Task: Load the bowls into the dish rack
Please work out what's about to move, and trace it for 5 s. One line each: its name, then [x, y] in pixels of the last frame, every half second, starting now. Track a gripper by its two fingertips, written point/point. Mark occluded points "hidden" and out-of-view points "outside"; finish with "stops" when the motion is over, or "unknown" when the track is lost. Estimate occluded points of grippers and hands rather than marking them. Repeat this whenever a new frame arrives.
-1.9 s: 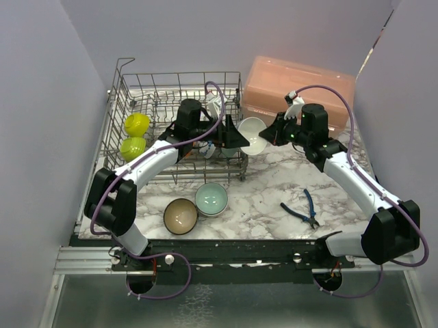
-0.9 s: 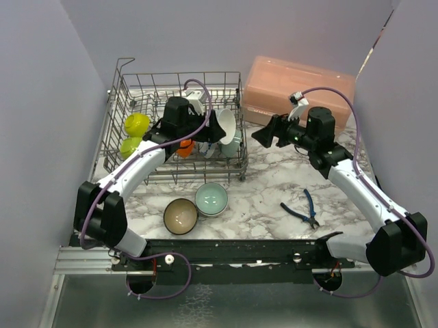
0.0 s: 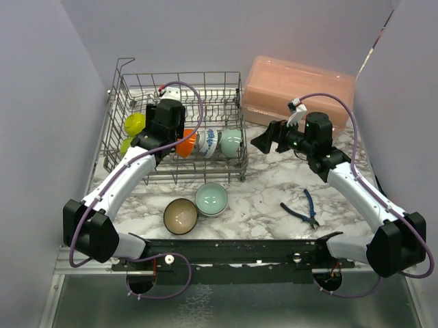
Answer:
robot's left gripper: [154, 124]/[173, 126] [150, 130]/[168, 132] [144, 130]/[161, 132] [147, 130]/[164, 133] [147, 131]/[164, 135] [145, 135]/[162, 138] [148, 137]/[165, 141] [151, 140]/[167, 144] [151, 140]/[167, 145] [149, 140]/[168, 145] [145, 136]/[170, 140]

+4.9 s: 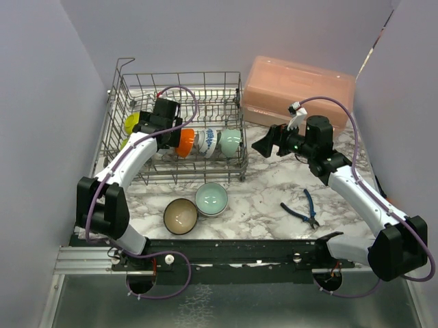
robot's left gripper: [144, 137]/[169, 141] [148, 135]/[172, 139] [153, 137]/[174, 141] [152, 138]/[174, 141] [146, 124]/[172, 126] [151, 118]/[177, 122] [148, 114]/[175, 119] stops
robot's right gripper: [253, 145]/[269, 140] [253, 145]/[269, 140] [253, 145]/[269, 140] [253, 145]/[269, 140] [254, 146]/[270, 141] [256, 162]/[271, 155] [236, 190]/[248, 179] [209, 202]/[218, 191] [184, 206]/[193, 195] [185, 206]/[192, 196] [187, 207]/[189, 204]

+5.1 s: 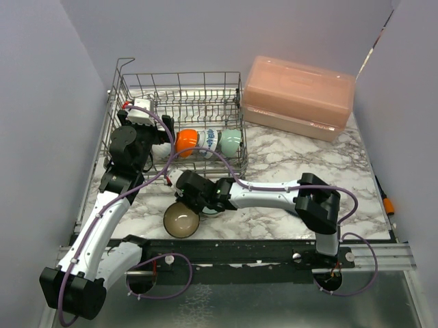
dark blue bowl with tan interior: [181, 219] [185, 221] [200, 200] [226, 175] [251, 158] [260, 154] [260, 154] [261, 154] [262, 154] [257, 152] [238, 139]
robot's left gripper: [144, 115]/[172, 118] [144, 115]/[172, 118] [144, 115]/[172, 118] [156, 119]/[182, 123] [188, 127]/[206, 127] [232, 147]/[245, 145] [251, 163]/[266, 162] [250, 162]/[265, 161] [250, 159]/[264, 159] [247, 157]/[261, 156] [229, 145]/[240, 141]
robot's right gripper: [188, 206]/[188, 205] [190, 206]/[191, 206] [197, 193]/[198, 192] [235, 161]/[235, 161] [267, 148]/[267, 148] [266, 149]/[266, 149] [266, 149]/[267, 149] [267, 149]/[268, 148] [268, 149]/[268, 149] [266, 149]/[271, 147] [263, 149]/[272, 145]

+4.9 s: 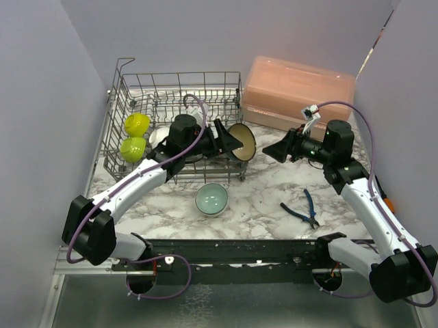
dark blue bowl with tan interior: [240, 143] [229, 125] [219, 117] [208, 111] [182, 104] [158, 98] [152, 99] [151, 96] stops
robot's left gripper: [231, 149]/[243, 145] [220, 133]/[232, 129] [211, 111]/[226, 111] [197, 114]/[213, 113] [168, 103]/[182, 98] [151, 99]/[168, 95] [143, 98]/[160, 95] [141, 94]/[159, 92] [138, 95]/[157, 93] [139, 95]/[157, 93] [143, 97]/[161, 95]
robot's right gripper: [264, 149]/[273, 145] [257, 152]/[268, 150] [243, 159]/[251, 158] [241, 163]/[243, 163] [240, 168]/[248, 167] [243, 165]/[245, 165] [256, 169]/[257, 169] [245, 158]/[258, 154] [236, 156]/[244, 154] [246, 157]/[247, 157] [245, 163]/[252, 161]

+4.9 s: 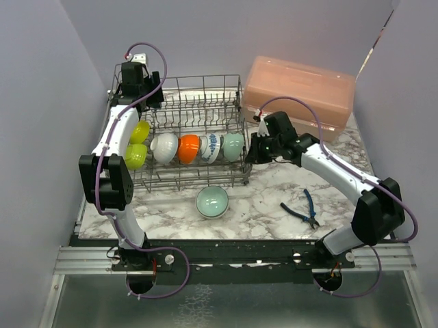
dark blue bowl with tan interior: [151, 95] hidden hidden hidden [160, 106] [161, 105] [162, 106] [160, 109] [160, 110] [162, 110] [164, 110]
robot's left gripper: [142, 96]/[160, 94] [149, 99]/[167, 100] [146, 99]/[164, 101] [147, 103]/[165, 105] [149, 103]/[167, 104] [150, 102]/[167, 103] [151, 103]/[168, 105] [151, 107]/[168, 109] [151, 107]/[168, 108] [151, 108]/[173, 107] [146, 98]/[170, 96]
robot's right gripper: [247, 161]/[249, 161] [241, 156]/[256, 151] [241, 156]/[257, 151] [241, 157]/[257, 151] [241, 157]/[257, 151] [241, 157]/[257, 150] [241, 157]/[258, 150] [241, 157]/[258, 151] [241, 157]/[258, 151] [243, 157]/[260, 150] [244, 158]/[262, 150]

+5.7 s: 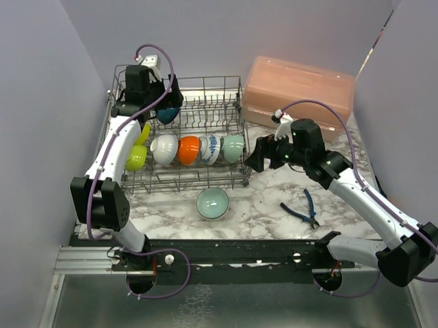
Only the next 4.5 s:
robot's left gripper: [160, 99]/[183, 97] [198, 118]/[219, 121] [213, 152]/[229, 162] [212, 189]/[225, 194] [217, 208]/[231, 216] [221, 210]/[227, 214] [226, 211]/[227, 212] [227, 210]/[228, 210] [229, 211]/[234, 214] [230, 213]/[235, 216]
robot's right gripper: [245, 162]/[263, 155] [245, 168]/[262, 162] [248, 174]/[264, 169] [249, 171]/[267, 168] [253, 167]/[271, 165] stops

